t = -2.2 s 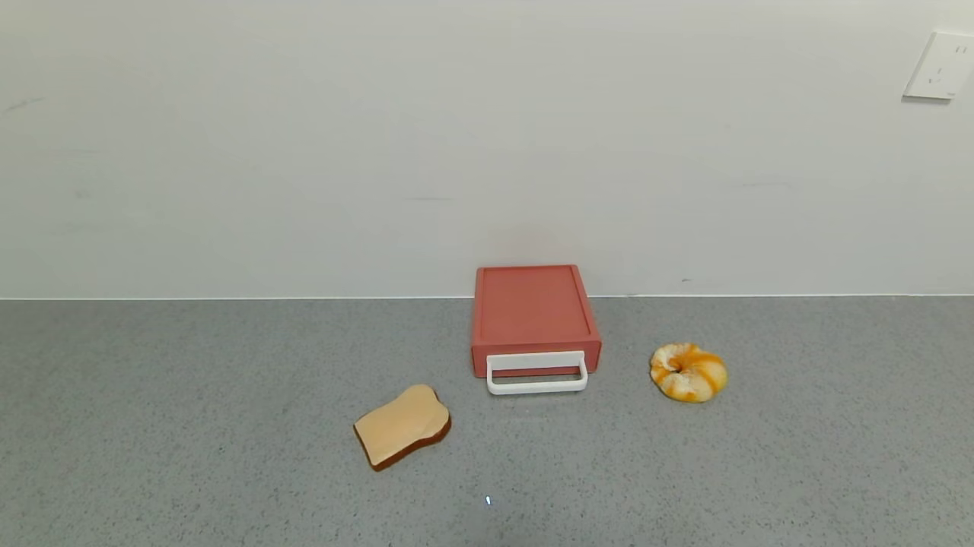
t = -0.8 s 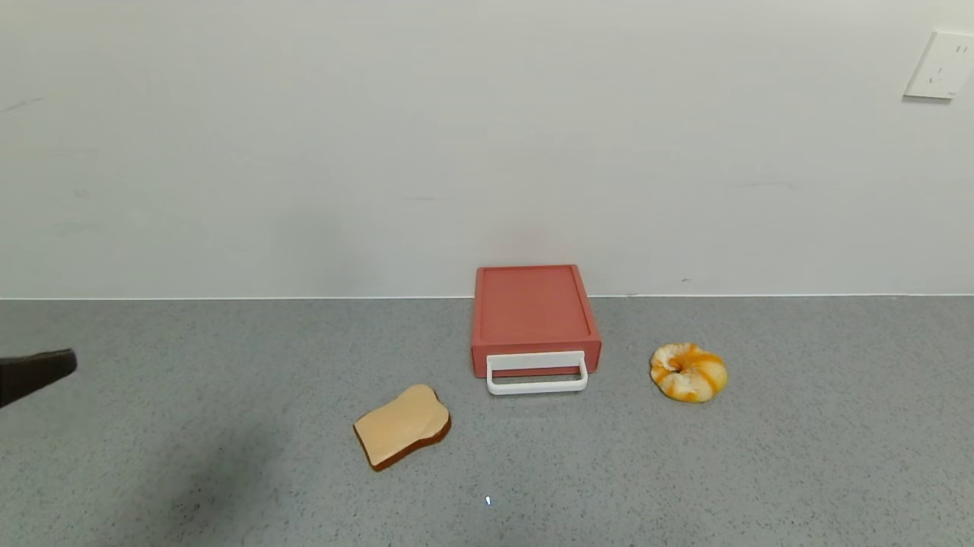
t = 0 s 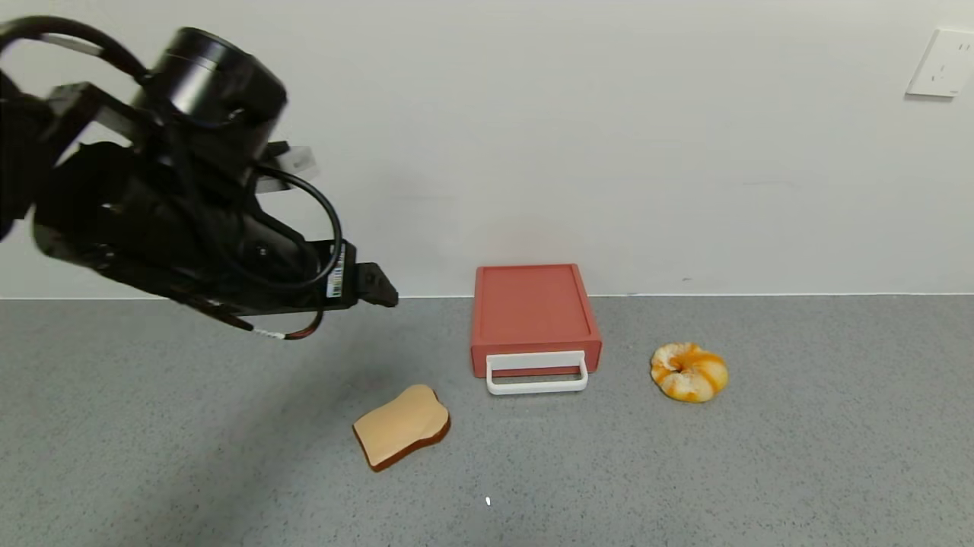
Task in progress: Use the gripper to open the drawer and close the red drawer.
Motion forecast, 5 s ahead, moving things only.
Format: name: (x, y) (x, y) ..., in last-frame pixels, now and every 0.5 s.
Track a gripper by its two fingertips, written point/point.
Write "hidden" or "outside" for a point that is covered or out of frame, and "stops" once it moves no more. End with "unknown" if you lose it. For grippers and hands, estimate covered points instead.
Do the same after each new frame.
robot's left gripper: (304, 310)/(394, 304) (405, 329)/(488, 328) (457, 355)/(538, 357) (470, 363)/(551, 368) (487, 367)/(568, 371) (497, 361)/(571, 361) (498, 364)/(567, 363) (501, 373)/(567, 371) (502, 370)/(567, 366) (506, 373)/(570, 368) (506, 381)/(570, 377)

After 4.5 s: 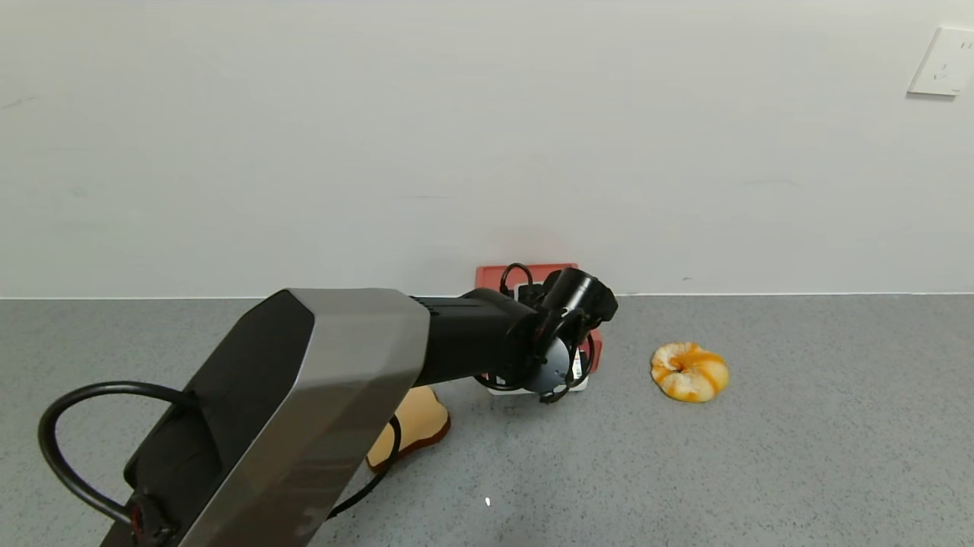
red drawer with white handle: (536, 328) (536, 330) (537, 337) (538, 346) (539, 358) (540, 368) (541, 378) (544, 393) (545, 404) (546, 412) (546, 418)
robot's left gripper: (506, 373)/(570, 369) (506, 381)/(570, 378) (505, 391)/(569, 390) (505, 410)/(572, 408) (504, 428)/(574, 423) (502, 446)/(574, 441) (503, 462)/(577, 458) (506, 480)/(583, 476) (508, 493)/(587, 491) (505, 502)/(585, 503) (503, 508)/(585, 507)

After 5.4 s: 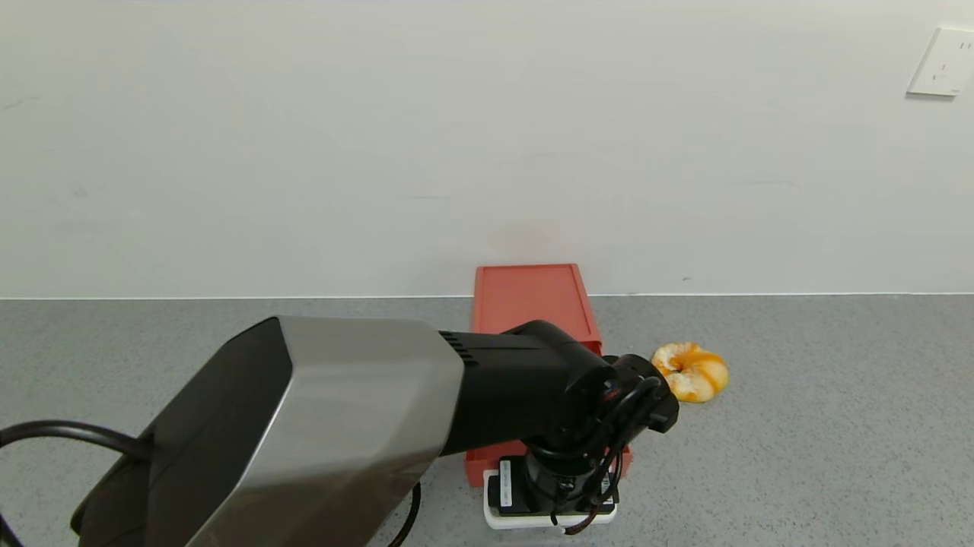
robot's left gripper: (505, 508)/(588, 508) (504, 484)/(592, 480) (495, 422)/(597, 414) (461, 341)/(546, 324) (406, 320)/(471, 315) (391, 316)/(448, 321) (392, 318)/(449, 324) (392, 317)/(449, 323) (392, 317)/(450, 321) (416, 318)/(489, 319) (427, 345)/(517, 339)

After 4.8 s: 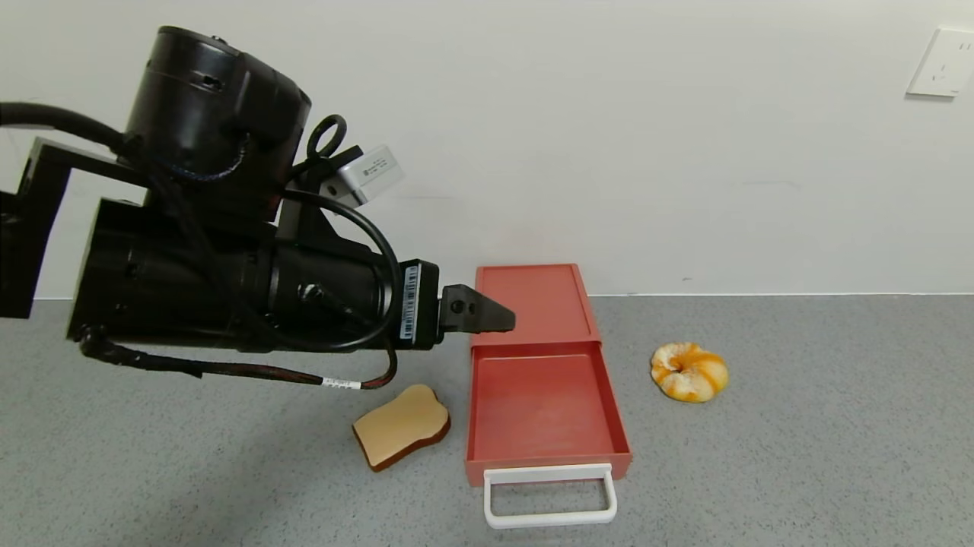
red drawer with white handle: (546, 421) (546, 421) (546, 421) (546, 421) (546, 421) (546, 421) (546, 421) (546, 421) (544, 415) (542, 403) (542, 391)
robot's left gripper: (428, 332)/(513, 329) (437, 366)/(531, 357) (466, 414)/(562, 408) (479, 468)/(575, 469) (497, 485)/(589, 483) (502, 493)/(591, 491) (504, 487)/(589, 483) (503, 477)/(586, 475) (501, 467)/(582, 467) (499, 452)/(578, 454) (504, 436)/(581, 440)

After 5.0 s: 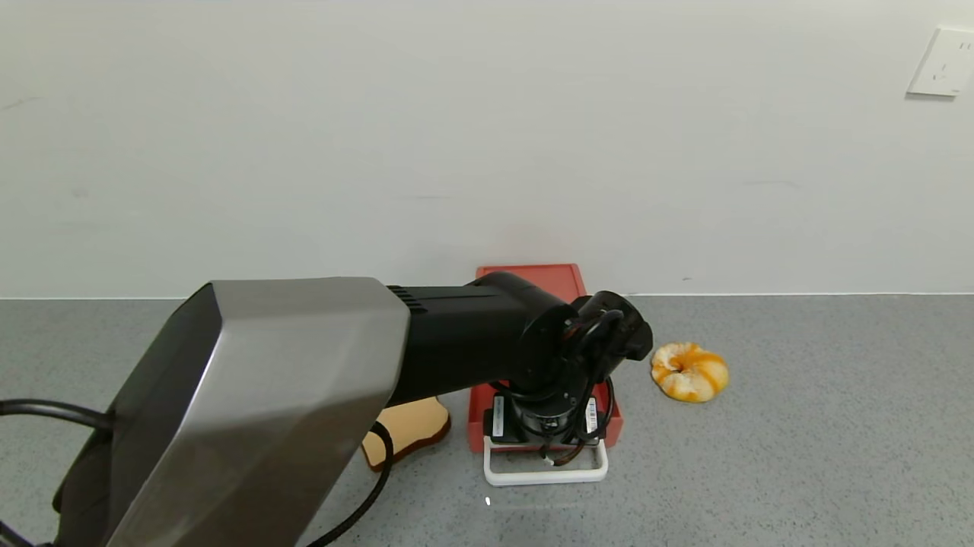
red drawer with white handle: (542, 391) (540, 379) (539, 368) (539, 358) (538, 349) (537, 340) (536, 333) stops
robot's left gripper: (504, 436)/(581, 440) (503, 422)/(578, 426) (505, 407)/(578, 413) (503, 392)/(573, 400) (501, 381)/(569, 385) (497, 371)/(563, 372) (497, 362)/(561, 362) (498, 355)/(561, 354) (497, 354)/(560, 353) (471, 346)/(542, 347) (363, 270)/(453, 265)

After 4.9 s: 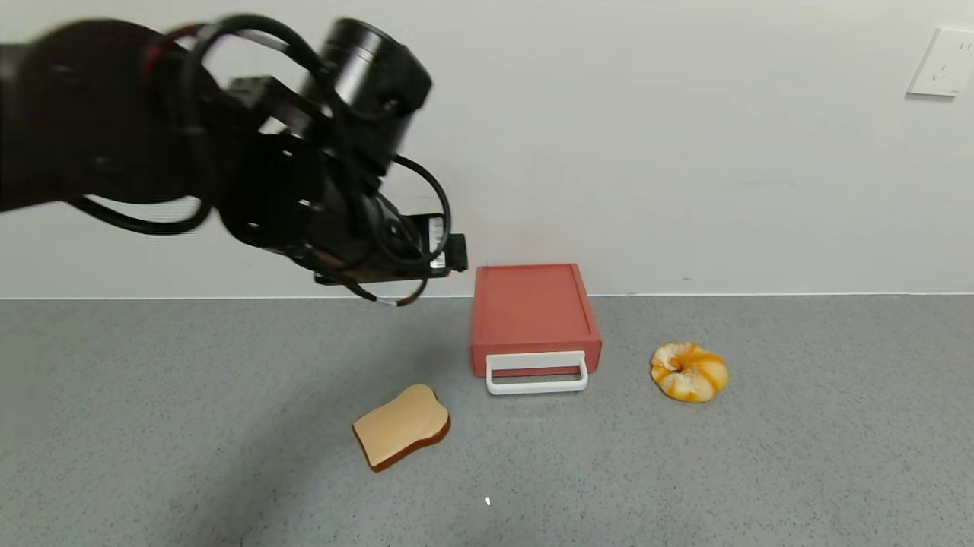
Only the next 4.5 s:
robot's left gripper: (384, 280)/(471, 275) (236, 267)/(331, 259) (115, 297)/(203, 313) outside/(51, 422) outside outside outside outside outside outside

